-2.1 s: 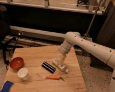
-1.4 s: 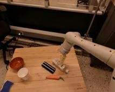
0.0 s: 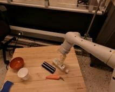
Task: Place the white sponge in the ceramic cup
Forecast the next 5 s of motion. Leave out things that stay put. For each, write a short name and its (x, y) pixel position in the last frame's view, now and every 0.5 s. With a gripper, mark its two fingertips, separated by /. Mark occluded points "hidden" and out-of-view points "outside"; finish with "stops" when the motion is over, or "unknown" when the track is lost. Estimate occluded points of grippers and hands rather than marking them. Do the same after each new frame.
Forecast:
robot's right gripper: (59, 62)/(55, 52) (55, 58)/(49, 48) (39, 63)/(27, 52) (22, 72)/(4, 65) (22, 73)/(4, 65) (15, 73)/outside (3, 73)/outside (3, 78)/outside (2, 83)/outside (2, 86)/outside (2, 89)/outside

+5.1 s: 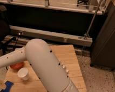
blue and white sponge: (6, 87) (6, 87) (6, 87) (6, 87) (6, 87) (7, 87) (7, 87) (6, 87) (5, 88) (5, 87) (4, 81)
robot's right gripper: (2, 89)/outside (5, 91)/outside outside outside outside outside outside outside outside outside outside

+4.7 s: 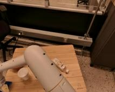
blue and white sponge: (5, 87) (3, 78) (4, 73) (7, 72) (10, 72) (15, 75) (17, 75) (18, 75) (19, 75) (19, 75) (19, 74)
robot's right gripper: outside outside outside outside (7, 71)/(6, 71) (12, 75)/(12, 74) (15, 75)/(14, 74) (16, 75)/(16, 74) (17, 74)/(16, 74) stops

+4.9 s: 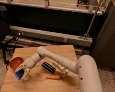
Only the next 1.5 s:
robot's right gripper: (17, 74)/(17, 73) (17, 74)/(17, 73) (19, 77)/(15, 71) (23, 79)/(13, 68)

